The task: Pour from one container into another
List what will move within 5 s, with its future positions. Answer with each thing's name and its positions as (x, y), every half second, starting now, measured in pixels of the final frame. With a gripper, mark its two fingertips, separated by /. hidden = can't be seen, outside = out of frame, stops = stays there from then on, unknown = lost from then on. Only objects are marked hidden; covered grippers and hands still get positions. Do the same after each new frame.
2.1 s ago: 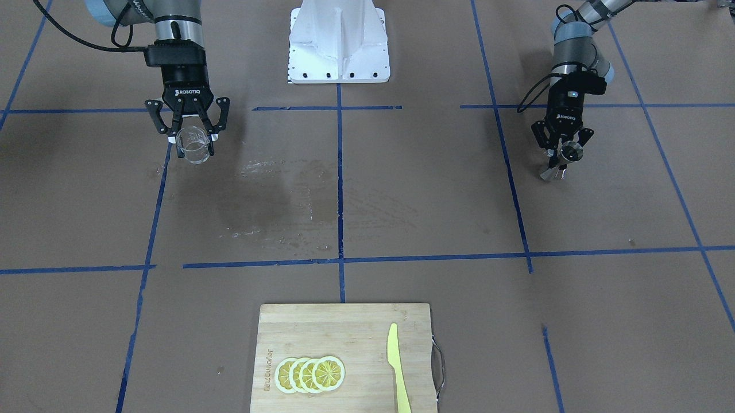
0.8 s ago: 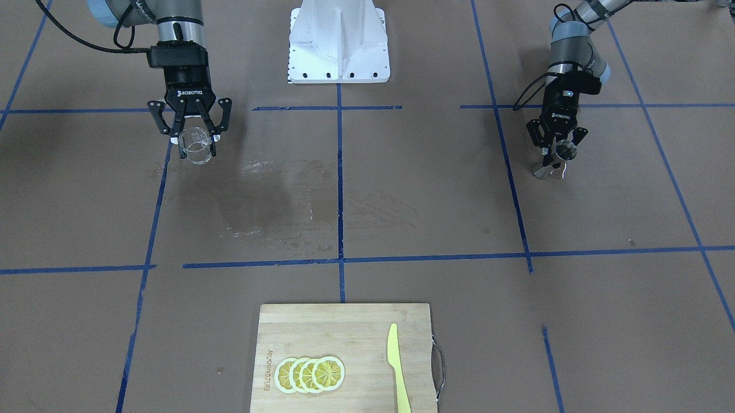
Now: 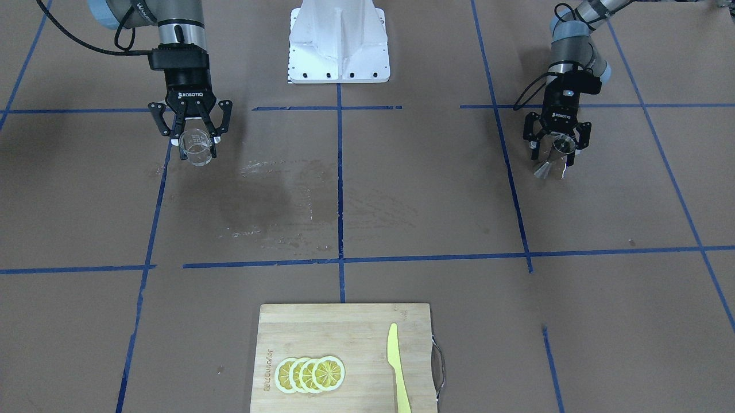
clear glass measuring cup: (197, 147) (198, 146) (198, 146) (191, 149) (178, 155) (155, 169) (132, 182) (130, 186) (143, 182) (152, 179) (152, 179)
robot's left gripper: (567, 166)/(536, 161) (573, 156)/(537, 146) (594, 131)/(560, 116) (657, 127)/(619, 113) (724, 177)/(676, 165) outside/(734, 184) outside outside outside stops
robot's right gripper: (213, 158)/(186, 160) (214, 158)/(188, 160) (215, 157)/(188, 159) (211, 158)/(184, 160) (195, 165)/(167, 167) (167, 180)/(139, 182) (143, 197)/(118, 200) (144, 197)/(121, 201) (161, 190)/(139, 194) (169, 186)/(144, 190) (171, 181)/(138, 187)

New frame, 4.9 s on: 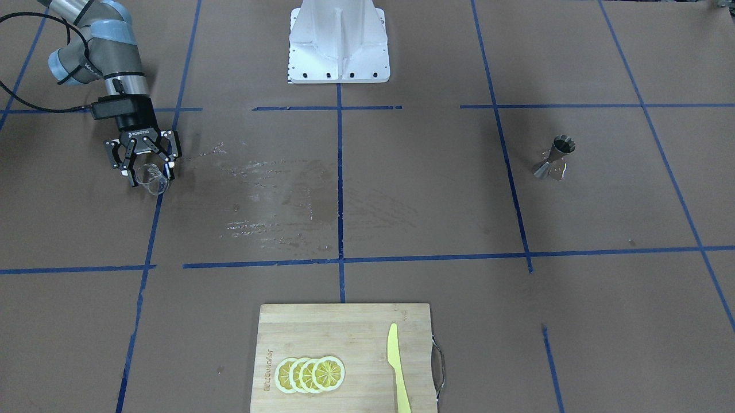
robot's right gripper: (172, 182)/(138, 188) (177, 164)/(138, 174) (141, 137)/(104, 151) (43, 157)/(1, 170) outside outside outside outside outside outside outside

